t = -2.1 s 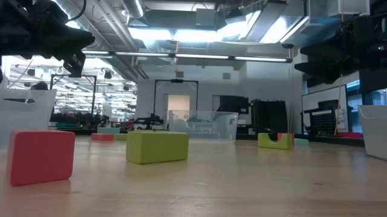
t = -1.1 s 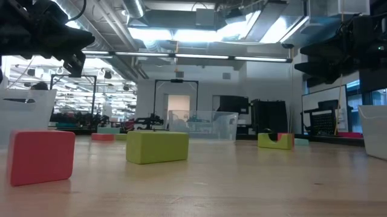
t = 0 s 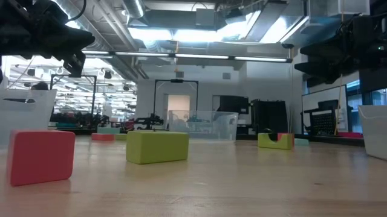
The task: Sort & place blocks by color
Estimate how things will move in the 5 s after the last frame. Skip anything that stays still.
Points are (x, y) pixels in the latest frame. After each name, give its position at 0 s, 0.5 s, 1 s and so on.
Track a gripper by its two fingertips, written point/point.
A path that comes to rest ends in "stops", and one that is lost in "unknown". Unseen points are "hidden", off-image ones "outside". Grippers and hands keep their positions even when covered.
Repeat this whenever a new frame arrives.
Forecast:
robot's left gripper: (94, 39)/(92, 37) (94, 39)/(92, 37) (94, 39)/(92, 37) (94, 39)/(92, 37) (94, 39)/(92, 37) (94, 39)/(92, 37) (94, 39)/(92, 37) (94, 39)/(92, 37) (97, 41)/(95, 38) (103, 24)/(102, 21) outside
robot's right gripper: (299, 53)/(294, 67) (301, 35)/(295, 53) (305, 19)/(295, 48) (308, 14)/(296, 44) outside outside outside outside stops

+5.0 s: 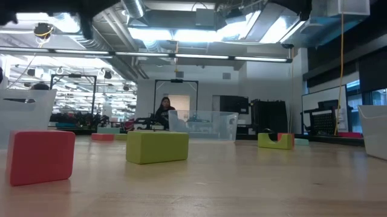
robot's right gripper: outside outside outside outside outside outside outside outside outside outside/(262, 16) outside/(259, 20)

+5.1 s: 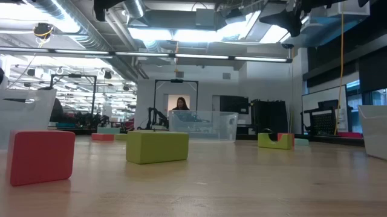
green arch block: (275, 140) (275, 140) (275, 140) (275, 140) (280, 136) (272, 96) (255, 32) (245, 5) (239, 3) (234, 1) (212, 0)
robot's left gripper: outside outside outside outside outside outside outside outside (147, 1)/outside outside outside
robot's right gripper: outside/(259, 23) (262, 87)/(270, 103) (269, 129)/(281, 134) (280, 151)/(291, 148) (285, 149)/(288, 147) (281, 103)/(283, 108) (247, 13)/(246, 25) (247, 8)/(246, 20) (244, 12)/(243, 24) outside/(226, 9) outside/(203, 3)

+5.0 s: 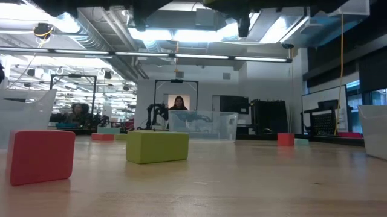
green arch block: (213, 0) (206, 0) (205, 0) hidden hidden hidden (5, 6) hidden hidden hidden hidden
robot's right gripper: outside/(203, 3) outside/(200, 4) outside/(200, 3) outside/(216, 10) (234, 1)/(238, 26) (238, 9)/(242, 32) (238, 9)/(242, 32) stops

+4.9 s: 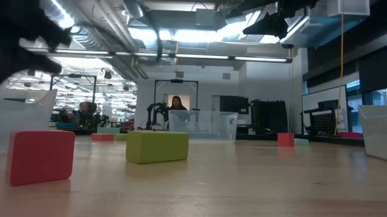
flat green block: (122, 137) (122, 137) (122, 137) (122, 137) (122, 137) (122, 137) (122, 137) (122, 137) (121, 134) (121, 130) (121, 127)
robot's left gripper: outside (108, 4)/outside outside (154, 5)/outside (145, 48)/(152, 41) (117, 111)/(130, 110) (117, 129)/(131, 128) (113, 134)/(128, 133) (114, 136)/(128, 135) (113, 138)/(124, 137) (122, 112)/(130, 111)
robot's right gripper: (238, 12)/(243, 33) (238, 11)/(243, 33) (237, 10)/(242, 32) outside/(238, 22) outside/(236, 15) outside/(236, 16) stops

